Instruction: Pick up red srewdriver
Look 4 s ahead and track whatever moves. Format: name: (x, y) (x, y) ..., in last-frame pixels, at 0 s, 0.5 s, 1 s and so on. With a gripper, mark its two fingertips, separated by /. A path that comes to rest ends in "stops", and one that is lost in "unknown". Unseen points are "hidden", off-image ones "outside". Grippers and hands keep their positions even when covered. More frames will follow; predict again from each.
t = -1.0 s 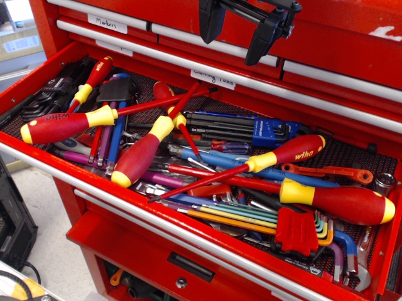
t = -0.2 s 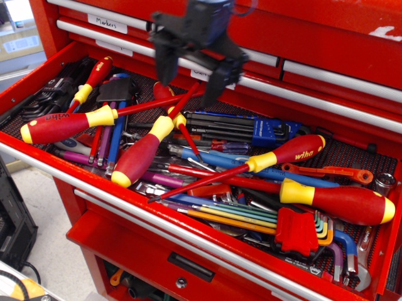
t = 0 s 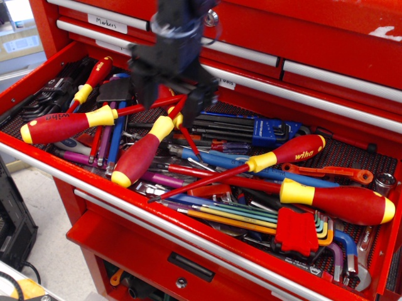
red and yellow screwdriver: (151, 142) (151, 142) (151, 142) (150, 141) (147, 137) (137, 122) (125, 116) (99, 89) (89, 54)
black robot gripper: (146, 108)/(187, 127) (132, 118)/(170, 135) (132, 130)/(166, 146) (135, 141)/(166, 156) (138, 137)/(163, 149) (134, 122)/(156, 134) (121, 116)/(146, 127) (98, 90)/(124, 103) (87, 56)/(114, 71)

